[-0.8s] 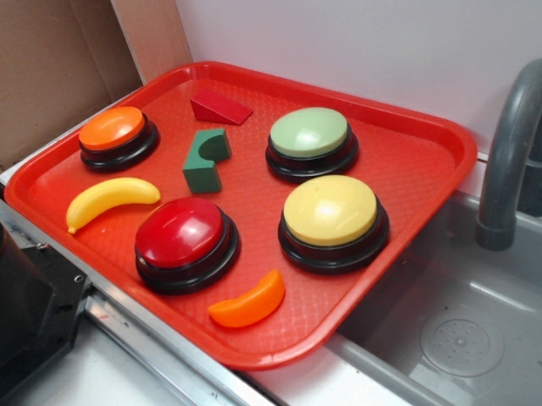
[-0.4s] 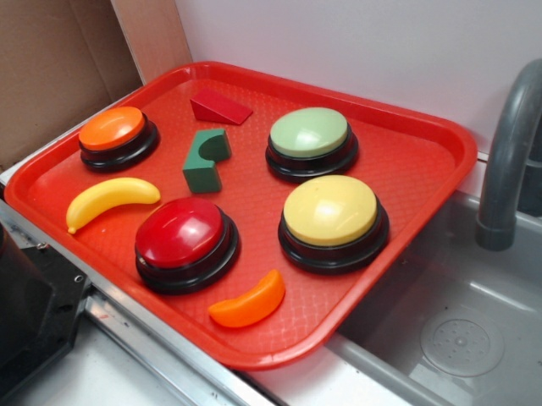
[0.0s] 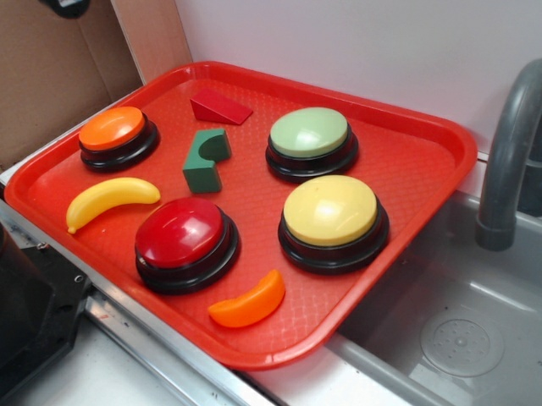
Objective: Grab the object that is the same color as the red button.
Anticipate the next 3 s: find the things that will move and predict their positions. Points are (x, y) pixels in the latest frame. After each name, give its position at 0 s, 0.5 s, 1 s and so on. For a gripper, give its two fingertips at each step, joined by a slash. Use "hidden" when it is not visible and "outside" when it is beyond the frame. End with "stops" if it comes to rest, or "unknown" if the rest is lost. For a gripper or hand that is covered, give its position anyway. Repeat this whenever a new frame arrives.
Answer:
robot's right gripper: outside/(82, 4) outside/(159, 31) (191, 26)/(187, 61) (202, 60)/(191, 94) (222, 85)/(208, 118) (215, 104)/(204, 130) (211, 103)/(206, 129)

